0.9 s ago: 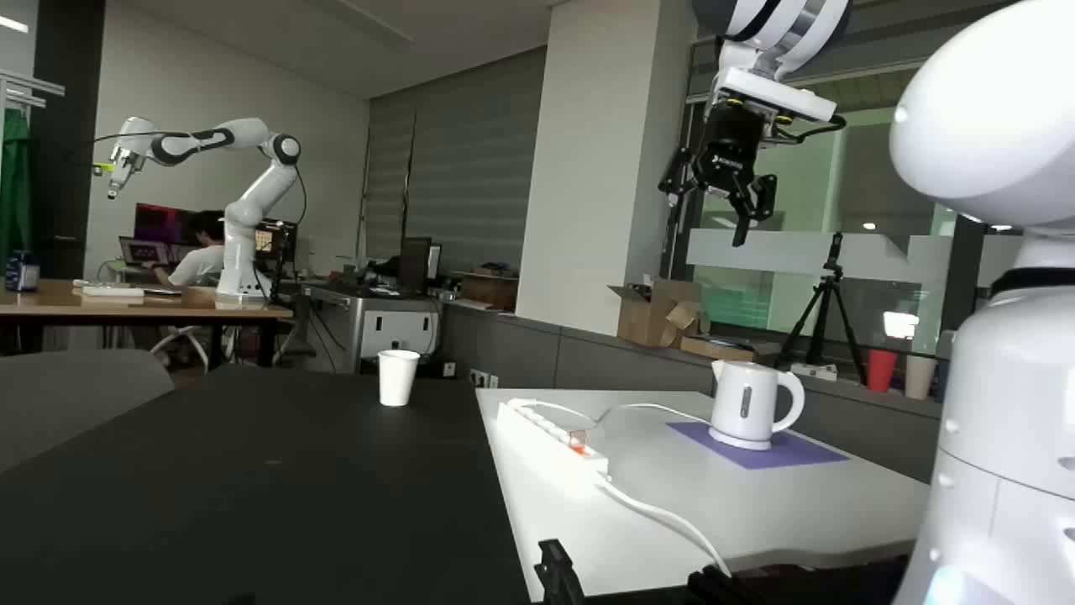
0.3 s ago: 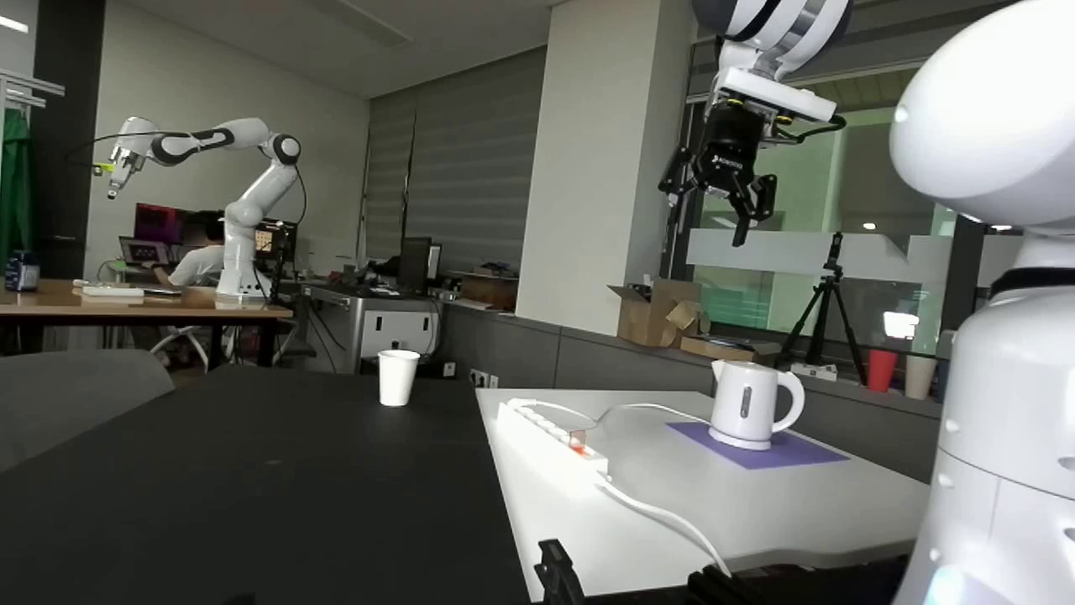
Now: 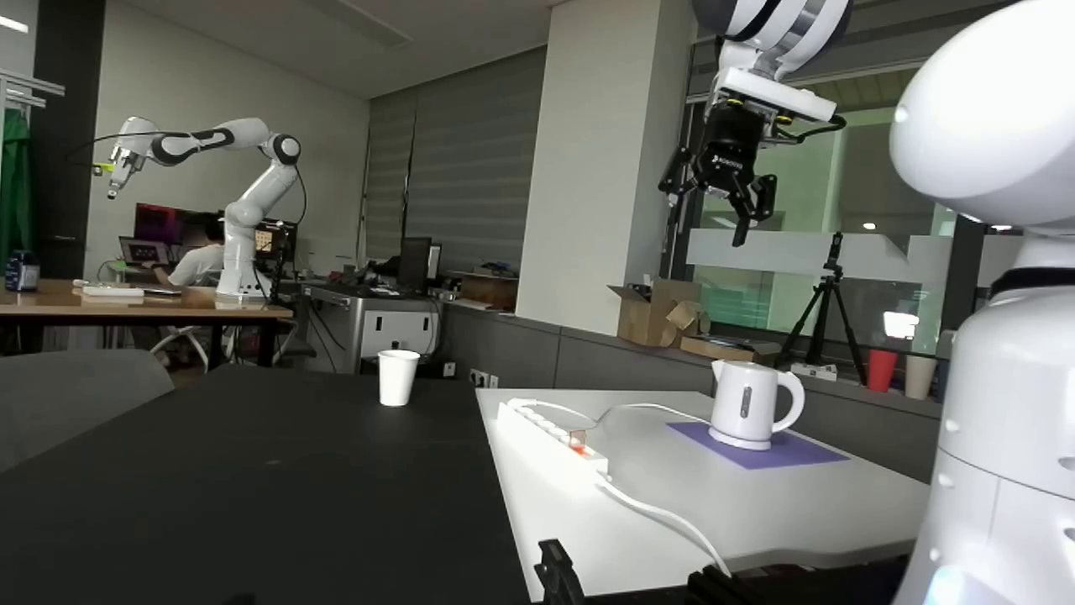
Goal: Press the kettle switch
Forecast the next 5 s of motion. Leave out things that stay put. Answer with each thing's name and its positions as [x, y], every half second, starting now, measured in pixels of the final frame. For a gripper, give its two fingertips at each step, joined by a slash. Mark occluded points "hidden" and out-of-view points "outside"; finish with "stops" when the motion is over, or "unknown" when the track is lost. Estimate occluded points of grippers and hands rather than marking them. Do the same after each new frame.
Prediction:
gripper: [734, 245]/[674, 225] [766, 240]/[712, 226] [843, 230]/[790, 214] [894, 237]/[844, 220] [891, 237]/[842, 220] [891, 237]/[842, 220] [879, 253]/[832, 236] [848, 300]/[824, 286] [824, 326]/[821, 324] [812, 355]/[812, 355] [798, 366]/[798, 366]

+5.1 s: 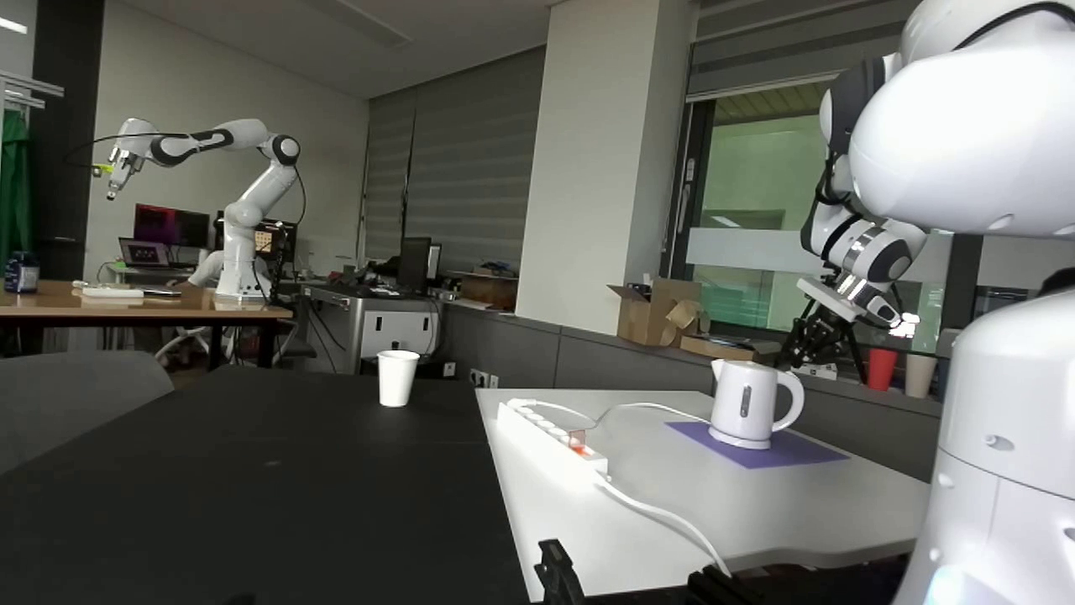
gripper: [796, 367]/[796, 367] [797, 371]/[797, 371] [802, 378]/[802, 378] [800, 376]/[800, 376] [799, 375]/[799, 375] [796, 372]/[796, 372] [796, 375]/[796, 374] [796, 375]/[795, 374] [792, 375]/[792, 375] [774, 360]/[773, 359] [756, 314]/[753, 313]

